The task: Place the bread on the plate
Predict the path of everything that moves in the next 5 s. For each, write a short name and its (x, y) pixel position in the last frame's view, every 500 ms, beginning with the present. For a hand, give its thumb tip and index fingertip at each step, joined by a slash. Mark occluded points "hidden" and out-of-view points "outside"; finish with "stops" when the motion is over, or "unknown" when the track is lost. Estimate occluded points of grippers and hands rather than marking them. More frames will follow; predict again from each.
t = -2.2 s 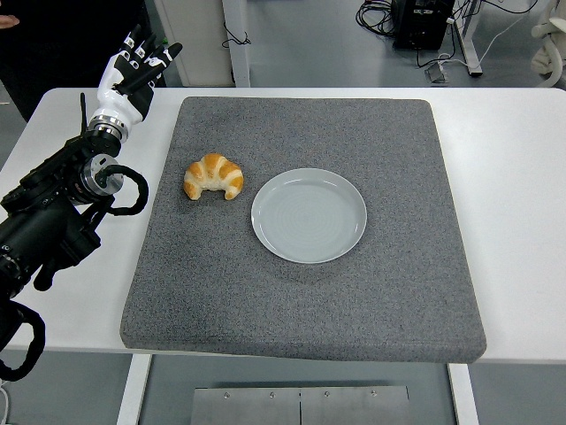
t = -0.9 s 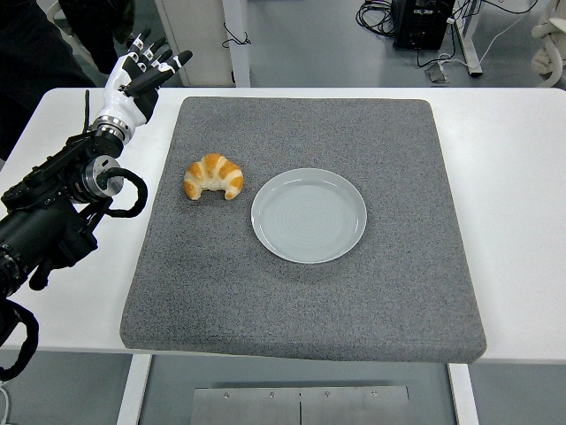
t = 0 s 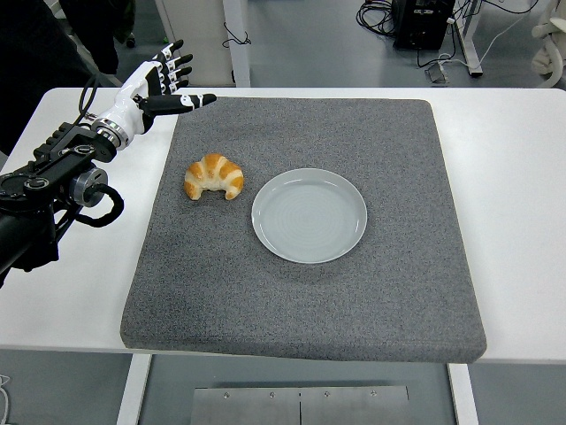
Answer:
croissant: (214, 175) (214, 175) (214, 175) (214, 175) (214, 175) (214, 175) (214, 173) (214, 166) (218, 142) (239, 117) (281, 130)
black and white robot hand: (215, 97)/(182, 42) (204, 147)/(194, 75) (205, 179)/(216, 99) (204, 194)/(222, 117) (214, 196)/(232, 120) (220, 197)/(239, 125) (222, 193)/(237, 135) (222, 184)/(236, 140) (225, 159)/(238, 123) (245, 135)/(261, 97) (285, 148)/(308, 110)

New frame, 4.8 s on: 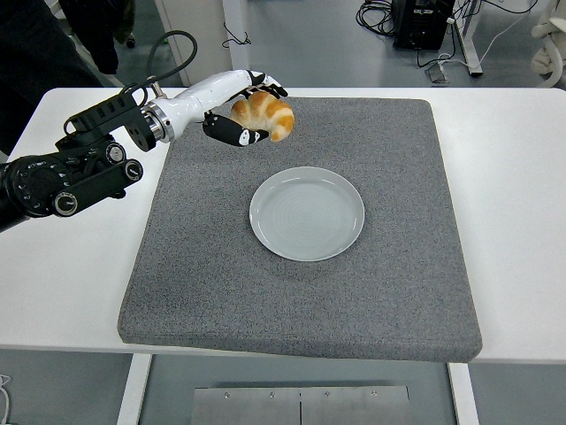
croissant: (263, 115) (305, 149) (313, 183) (308, 198) (309, 208) (307, 211) stops
black and white robot hand: (268, 134)/(287, 95) (308, 167)/(335, 131) (315, 200)/(343, 167) (311, 215)/(340, 180) (306, 224)/(342, 171) (310, 217)/(342, 145) (315, 174)/(328, 89) (297, 109)/(282, 24) (261, 70)/(226, 2) (221, 52)/(176, 8) (187, 45)/(141, 21)

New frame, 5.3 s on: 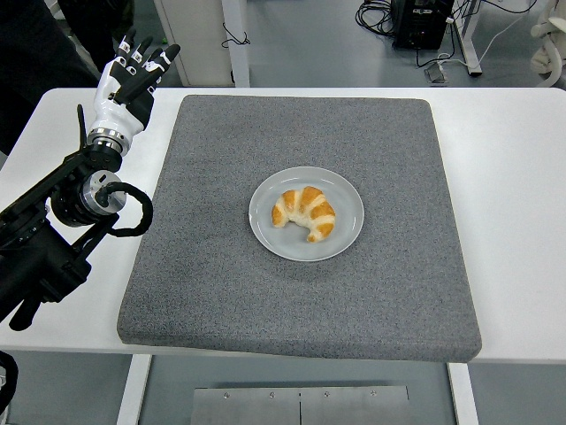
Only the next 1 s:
black and white robot hand: (179, 47)/(134, 30) (173, 57)/(133, 50) (174, 58)/(134, 50)

